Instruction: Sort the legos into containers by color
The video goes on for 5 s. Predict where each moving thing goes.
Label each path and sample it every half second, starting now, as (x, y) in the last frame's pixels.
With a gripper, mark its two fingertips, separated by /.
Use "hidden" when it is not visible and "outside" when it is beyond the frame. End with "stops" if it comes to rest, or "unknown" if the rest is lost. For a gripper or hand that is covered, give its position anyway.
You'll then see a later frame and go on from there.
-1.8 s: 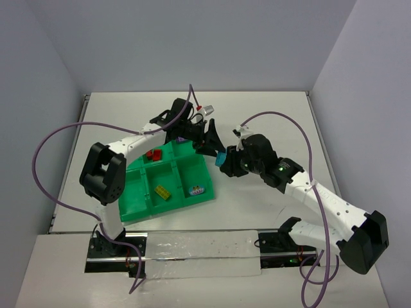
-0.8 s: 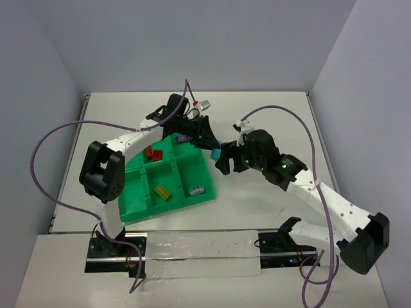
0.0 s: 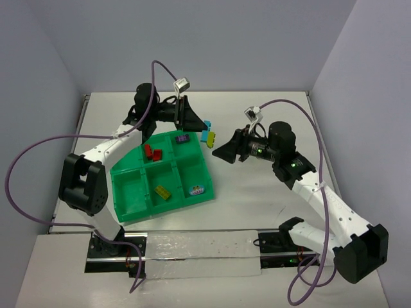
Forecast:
long blue brick: (205, 131) (205, 131) (204, 132) (200, 130) (196, 142) (192, 166) (188, 173) hidden (187, 173) stops
small lime brick: (211, 139) (210, 139) (210, 140) (211, 144) (227, 144) (238, 140) (235, 141) (188, 165) (163, 172) (164, 179) (166, 182)
robot's left gripper: (207, 129)/(207, 127) (207, 129)/(207, 127) (206, 130)/(206, 128) (202, 127)/(201, 126) (195, 143)/(197, 141) (192, 170)/(197, 169) (179, 160)/(195, 158) (145, 108)/(162, 101) (138, 114)/(157, 106) stops
robot's right gripper: (213, 151)/(221, 147) (206, 146)/(210, 143) (205, 145)/(206, 144) (208, 149)/(210, 148) (224, 148)/(229, 147) (234, 143)/(240, 143) (232, 145)/(238, 145) (181, 175)/(186, 171) (161, 177)/(169, 170) (181, 157)/(193, 150) (257, 133)/(272, 137)

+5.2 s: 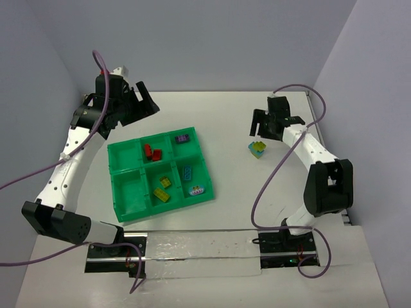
small lime brick: (261, 146) (261, 146) (258, 147) (258, 147) (258, 147) (258, 147) (243, 130) (232, 130) (222, 129) (220, 130) (218, 130)
small lime brick: (258, 146) (258, 146) (257, 147) (256, 148) (256, 149) (256, 150) (246, 136) (227, 127) (216, 126) (214, 126) (210, 128)
small blue brick: (259, 152) (259, 152) (256, 154) (255, 155) (255, 155) (255, 155) (244, 142) (223, 133) (212, 132) (209, 134) (205, 135)
small blue brick: (252, 147) (252, 147) (255, 148) (256, 150) (256, 150) hidden (236, 124) (221, 124) (209, 123) (206, 123) (203, 125)
lime curved brick: (256, 153) (256, 153) (255, 154) (254, 155) (254, 155) (254, 155) (241, 141) (217, 132) (204, 131) (202, 132) (199, 134)
robot's left gripper: (140, 116)/(158, 108) (140, 117)/(159, 110) (142, 118)/(160, 111) (169, 126)/(188, 123) (174, 127)/(193, 124) (174, 127)/(193, 124) (177, 127)/(195, 125) (191, 125)/(199, 121) (192, 127)/(199, 126) (200, 129)/(205, 128) (206, 129)/(207, 128)
robot's right gripper: (251, 134)/(268, 137) (248, 140)/(265, 142) (247, 142)/(262, 144) (247, 141)/(264, 144) (250, 142)/(264, 146) (252, 147)/(261, 149) (247, 140)/(254, 141) (224, 129)/(228, 129) (221, 128)/(222, 127) (220, 128)/(221, 127) (215, 130)/(216, 129)

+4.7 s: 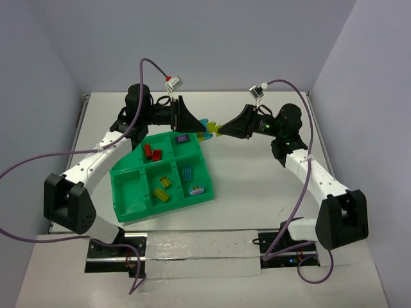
small lime brick: (219, 130) (216, 131) (203, 132) (178, 155) (163, 179) (158, 181) stops
small lime brick: (212, 127) (209, 128) (180, 123) (143, 117) (139, 118) (158, 123) (171, 123) (175, 123) (175, 124) stops
small blue brick: (207, 135) (204, 136) (177, 131) (143, 125) (140, 126) (157, 131) (168, 131) (171, 132) (172, 133) stops
small blue brick: (204, 124) (202, 125) (200, 126) hidden hidden hidden (164, 120) (167, 121) (168, 122) stops
lime curved brick: (200, 133) (197, 135) (170, 131) (136, 126) (133, 127) (150, 131) (161, 131) (164, 132) stops
robot's left gripper: (204, 130)/(206, 128) (207, 129)/(207, 128) (186, 130)/(188, 129) (136, 119)/(139, 115) (132, 120)/(135, 116) (140, 120)/(143, 117) (168, 124)/(170, 122) (173, 124)/(174, 123) stops
robot's right gripper: (218, 129)/(218, 128) (215, 130)/(215, 129) (214, 130)/(215, 129) (172, 162)/(176, 159) (157, 178)/(165, 173) (178, 156)/(188, 151) (187, 132)/(193, 128) (181, 132)/(184, 130) (177, 127)/(178, 127) (175, 127)/(175, 127) (175, 129)/(175, 129)

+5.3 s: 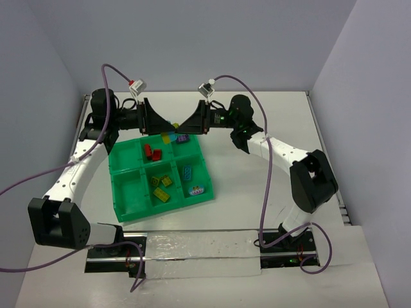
small lime brick: (175, 128) (176, 128) (181, 128) (179, 136) (162, 170) (155, 178) stops
small blue brick: (173, 137) (172, 137) (167, 137) (154, 129) (146, 125) (147, 125) (158, 128) (169, 130) hidden hidden hidden
small blue brick: (168, 126) (167, 126) (163, 127) (148, 120) (139, 118) (139, 118) (152, 119) (164, 120) (164, 120) (165, 121) (168, 123)
lime curved brick: (165, 135) (164, 136) (160, 137) (146, 130) (139, 127) (140, 127) (151, 129) (162, 131) (162, 131) (163, 132) (166, 133)
robot's left gripper: (173, 129)/(175, 127) (171, 131)/(172, 130) (166, 131)/(167, 131) (148, 124)/(151, 121) (139, 124)/(142, 120) (139, 125)/(143, 120) (157, 123)/(158, 120) (168, 125)/(168, 124) (168, 125)/(168, 124) (167, 125)/(169, 122) (165, 127)/(167, 124)
robot's right gripper: (176, 130)/(176, 130) (176, 130)/(177, 131) (183, 128)/(184, 128) (178, 141)/(182, 140) (161, 179)/(166, 176) (157, 176)/(169, 169) (175, 145)/(182, 141) (165, 136)/(169, 135) (164, 132)/(166, 132) (165, 133)/(166, 133) (169, 134)/(170, 135)

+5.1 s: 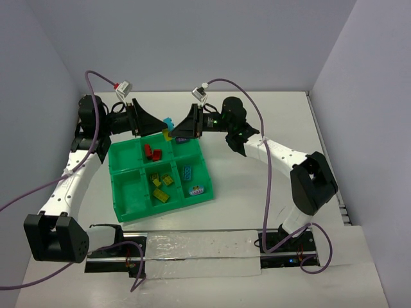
small blue brick: hidden hidden hidden (193, 154) (198, 160) (188, 174) (187, 184) stops
small blue brick: (169, 123) (169, 125) (173, 138) (187, 141) (189, 136) (177, 136) stops
lime curved brick: (166, 133) (167, 134) (171, 147) (185, 150) (187, 145) (176, 145) (174, 146) stops
robot's left gripper: (165, 127)/(167, 124) (165, 128)/(166, 127) (169, 144)/(170, 142) (189, 149)/(190, 147) (187, 141)/(188, 139) (173, 141)/(176, 139) (172, 142)/(174, 140) stops
robot's right gripper: (169, 134)/(170, 134) (169, 134)/(170, 134) (175, 148)/(176, 149) (193, 157)/(195, 158) (200, 164)/(204, 164) (188, 171)/(197, 168) (191, 153)/(198, 152) (179, 134)/(183, 135) (175, 131)/(178, 133) (173, 135)/(174, 136) (174, 135)/(175, 136)

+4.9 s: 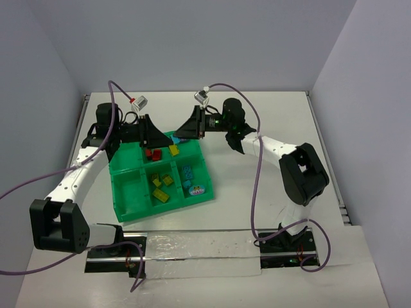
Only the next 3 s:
small blue brick: (175, 139) (181, 141) (190, 149) (193, 165) (195, 175) (198, 182) (198, 182)
lime curved brick: (173, 148) (171, 148) (162, 151) (150, 166) (154, 183) (158, 193) (158, 193)
robot's left gripper: (171, 143)/(173, 142) (171, 144)/(173, 142) (158, 147)/(162, 144) (145, 165)/(149, 161) (145, 176)/(155, 169) (142, 162)/(155, 153) (146, 102)/(157, 94)
robot's right gripper: (173, 135)/(174, 136) (182, 135)/(183, 137) (190, 142)/(193, 143) (190, 164)/(195, 163) (185, 162)/(196, 160) (194, 151)/(209, 150) (243, 139)/(262, 144)

